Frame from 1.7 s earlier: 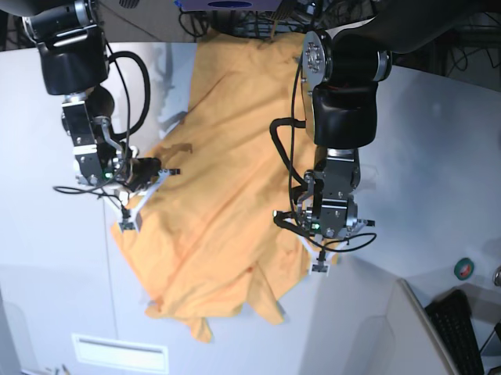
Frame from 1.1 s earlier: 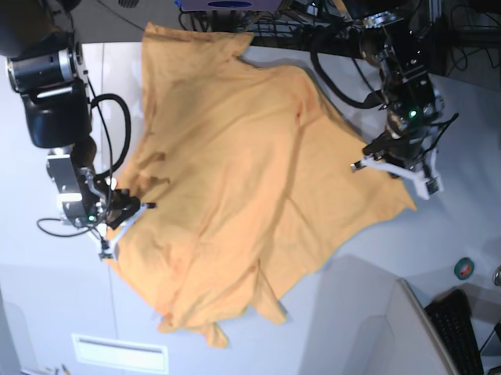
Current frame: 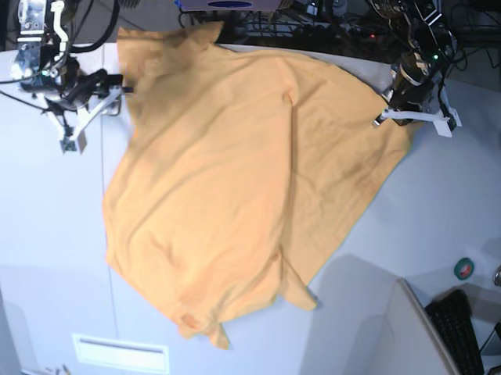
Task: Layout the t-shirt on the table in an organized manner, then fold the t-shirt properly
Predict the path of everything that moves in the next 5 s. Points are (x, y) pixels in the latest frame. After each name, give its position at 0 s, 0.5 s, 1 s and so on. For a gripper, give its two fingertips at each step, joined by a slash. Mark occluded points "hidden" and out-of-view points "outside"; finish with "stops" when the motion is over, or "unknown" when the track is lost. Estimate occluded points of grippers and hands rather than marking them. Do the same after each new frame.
orange t-shirt: (233, 168) (234, 168) (235, 168) (232, 167) (228, 167) (227, 166) (227, 166) (227, 166) (213, 187) (189, 223) (184, 297)
robot's left gripper: (399, 123)/(399, 124) (402, 127)/(402, 127) (409, 120)/(409, 121) (407, 121)/(407, 121) (388, 136)/(388, 136) (384, 128)/(384, 128) (383, 128)/(382, 128) (384, 128)/(384, 128) (391, 138)/(390, 139) (338, 241)/(337, 241) outside
robot's right gripper: (119, 115)/(92, 113) (133, 87)/(108, 87) (150, 84)/(147, 84) (101, 105)/(100, 105) (100, 115)/(100, 115) (103, 102)/(78, 100) (100, 82)/(71, 78) (103, 85)/(84, 84) (97, 83)/(97, 83) (35, 207)/(34, 207) outside

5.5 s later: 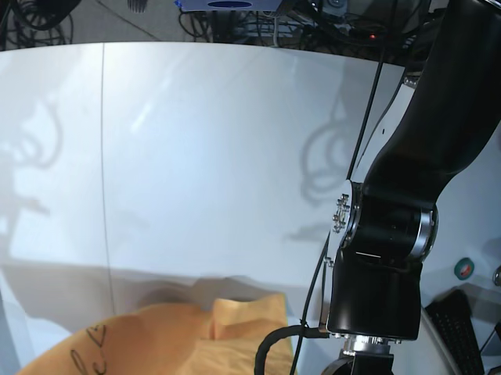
orange t-shirt: (172, 355) (125, 340) (168, 234) (169, 222) (181, 207) stops
robot's left gripper: outside outside (302, 172)/(301, 171) (303, 132)/(302, 131) (332, 121)/(328, 120) (367, 75)/(344, 80) (381, 112)/(365, 122) (360, 98)/(345, 109) (357, 107)/(343, 118) (369, 94)/(355, 105) (358, 100)/(345, 112)
robot's right gripper: outside outside (29, 158)/(29, 157) (31, 126)/(31, 125) (32, 118)/(31, 118) (40, 105)/(39, 105) (35, 118)/(34, 118) (35, 118)/(35, 118) (36, 113)/(35, 113) stops

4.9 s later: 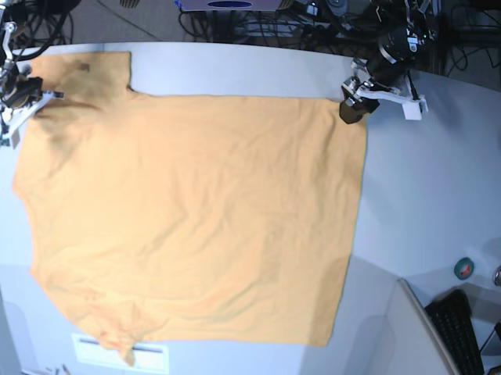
orange t-shirt: (181, 207) (181, 207) (184, 204) (187, 207) (188, 222) (187, 235) (188, 246) stops
robot's left gripper: (361, 108)/(347, 120) (365, 105)/(354, 118) (357, 102)/(356, 102) (373, 104)/(373, 105) (381, 163)/(380, 164) (366, 200)/(365, 200) (370, 233)/(369, 234) (356, 247)/(356, 248) (356, 249)/(356, 250) (359, 252)/(359, 253) (359, 251)/(354, 258)
robot's right gripper: (36, 113)/(35, 113) (36, 113)/(35, 113) (36, 113)/(36, 113) (41, 107)/(41, 107) (36, 167)/(35, 167) (34, 198)/(34, 198) (30, 226)/(30, 225) (36, 232)/(35, 232) (35, 237)/(35, 236) (41, 243)/(41, 243) (46, 244)/(37, 241)

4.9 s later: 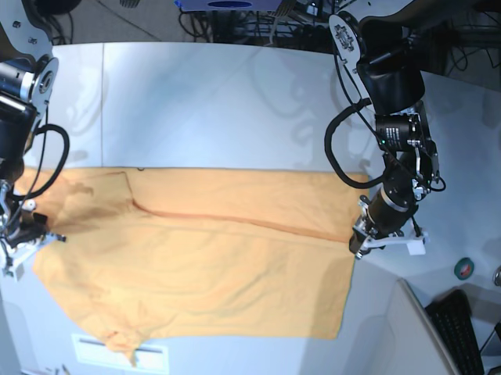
orange t-shirt: (188, 250) (188, 250) (189, 250) (193, 250) (197, 249) (201, 249) (206, 248) (210, 247) (211, 247) (211, 247) (216, 246)
robot's left gripper: (357, 252)/(356, 253) (373, 246)/(360, 265) (336, 226)/(336, 226) (347, 208)/(347, 208) (364, 207)/(364, 207) (370, 206)/(370, 206) (376, 207)/(376, 207) (376, 207)/(376, 207) (376, 207)/(376, 207) (376, 207)/(376, 207) (382, 206)/(382, 206)
robot's right gripper: (42, 243)/(41, 243) (18, 239)/outside (34, 192)/(34, 192) (28, 185)/(27, 185) (22, 187)/(21, 187) (17, 197)/(9, 193) (45, 183)/(35, 180) (45, 181)/(35, 178) (41, 179)/(41, 179) (39, 189)/(39, 189) (46, 184)/(46, 184)

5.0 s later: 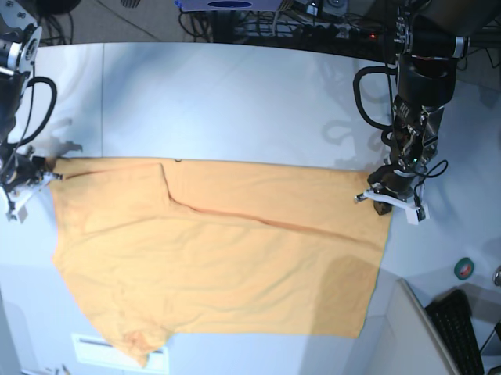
orange t-shirt: (216, 246) (216, 246) (216, 246) (216, 246) (216, 246) (216, 246) (216, 246) (216, 246) (207, 217) (214, 169) (213, 166)
robot's left gripper: (382, 206)/(382, 206) (381, 206)/(381, 206) (380, 207)/(380, 207) (393, 183)/(381, 197) (399, 171)/(390, 190) (401, 180)/(392, 199) (396, 183)/(395, 186) (392, 183)/(391, 185) (393, 145)/(392, 146) (410, 101)/(409, 101) (410, 100)/(409, 101)
robot's right gripper: (46, 184)/(46, 184) (38, 181)/(38, 181) (24, 196)/(3, 183) (46, 166)/(26, 148) (57, 163)/(39, 144) (56, 182)/(42, 161) (57, 178)/(48, 163) (55, 171)/(54, 170) (44, 130)/(43, 129) (46, 81)/(46, 80) (47, 74)/(46, 74)

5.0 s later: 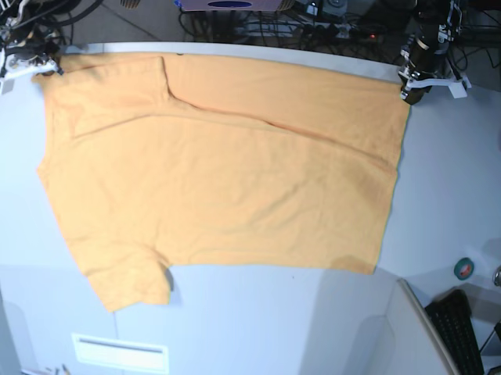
orange t-shirt: (213, 166) (214, 166) (214, 166) (214, 166) (214, 166) (214, 165) (216, 163) (220, 161) stops
robot's left gripper: (410, 100)/(409, 101) (446, 86)/(436, 106) (449, 155)/(449, 155) (436, 164)/(436, 164) stops
robot's right gripper: (47, 74)/(46, 74) (35, 80)/(18, 63) (25, 194)/(3, 184) (53, 256)/(33, 243) (61, 229)/(40, 217) (60, 214)/(59, 214) (51, 216)/(50, 216) (84, 164)/(84, 164) (90, 198)/(63, 186) (83, 201)/(63, 184) (87, 202)/(68, 187)

